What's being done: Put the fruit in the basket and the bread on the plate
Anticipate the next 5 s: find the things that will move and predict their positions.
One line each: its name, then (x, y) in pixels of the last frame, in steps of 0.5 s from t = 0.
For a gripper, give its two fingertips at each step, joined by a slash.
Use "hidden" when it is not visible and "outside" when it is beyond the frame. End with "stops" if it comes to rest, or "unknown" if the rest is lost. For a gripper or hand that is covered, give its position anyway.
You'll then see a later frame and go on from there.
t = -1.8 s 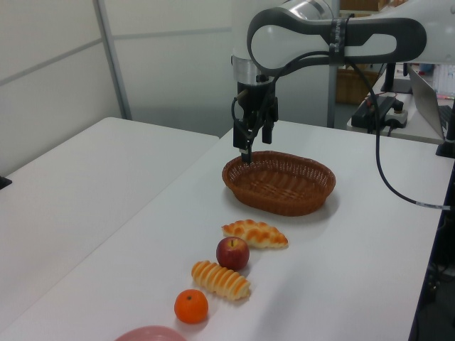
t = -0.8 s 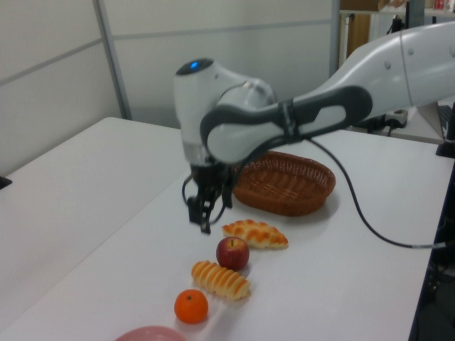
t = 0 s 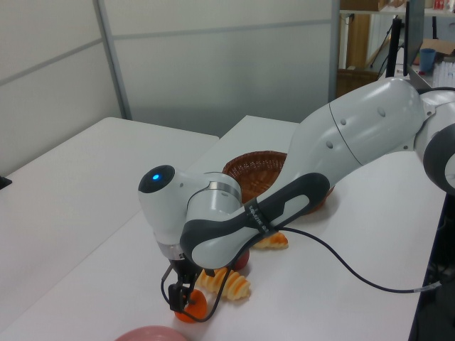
orange: (190, 306) (189, 306) (189, 306) (187, 304) (182, 301) (182, 300) (182, 301) (178, 276) (213, 195) (267, 179) (276, 187)
gripper: (210, 276)/(192, 307) (206, 270)/(187, 301) (206, 279)/(188, 311) (205, 291)/(192, 316) (203, 300)/(198, 310) (200, 282)/(186, 310) (193, 282)/(178, 315) (191, 274)/(177, 300) (213, 183)/(195, 200) (289, 170)/(274, 184) (284, 178)/(268, 195)

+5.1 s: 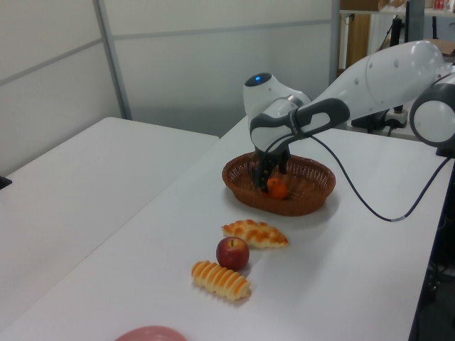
braided bread: (255, 234) (255, 234) (255, 234) (255, 234) (255, 234) (217, 240) (183, 272) (159, 323) hidden hidden hidden
gripper: (283, 174)/(266, 191) (261, 179)/(244, 197) (256, 218)/(241, 239) (260, 224)/(249, 242) (257, 228)/(252, 235) (235, 212)/(233, 214) (182, 272)/(181, 274) (166, 314)/(164, 320) (174, 296)/(164, 323) (214, 228)/(201, 258) (237, 226)/(225, 254)

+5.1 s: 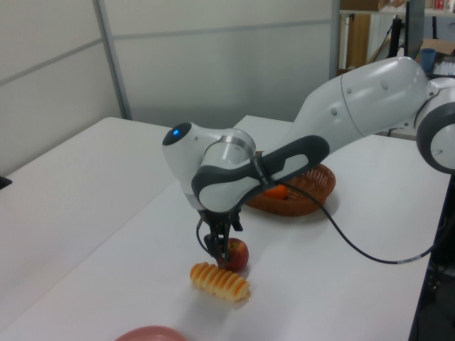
red apple: (232, 255) (235, 250) (230, 230) (247, 175) (252, 178) (249, 183) (249, 183) hidden hidden hidden (249, 183)
ridged bread roll: (220, 282) (220, 282) (220, 282) (220, 282) (220, 282) (220, 282) (220, 282) (220, 282) (219, 282) (205, 279) (177, 310)
gripper: (239, 231)/(228, 259) (244, 234)/(236, 258) (240, 218)/(230, 238) (260, 163)/(247, 178) (265, 165)/(251, 179) (252, 177)/(236, 194) (220, 234)/(203, 258) (224, 264)/(211, 287) (227, 275)/(220, 290) (212, 275)/(209, 279) (182, 304)/(179, 312)

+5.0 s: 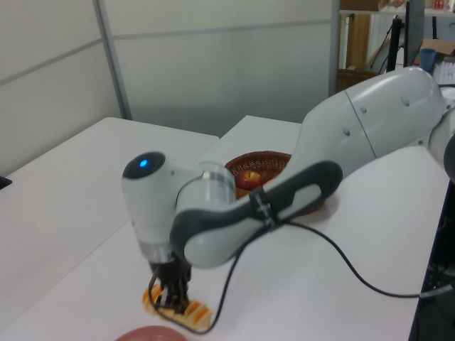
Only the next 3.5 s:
ridged bread roll: (177, 308) (171, 332) (169, 336) stops
gripper: (185, 301)/(182, 309) (174, 314)/(166, 336) (185, 270)/(169, 306) (243, 177)/(221, 202) (268, 154)/(244, 173) (271, 168)/(249, 186) (279, 148)/(257, 161) (283, 136)/(261, 151)

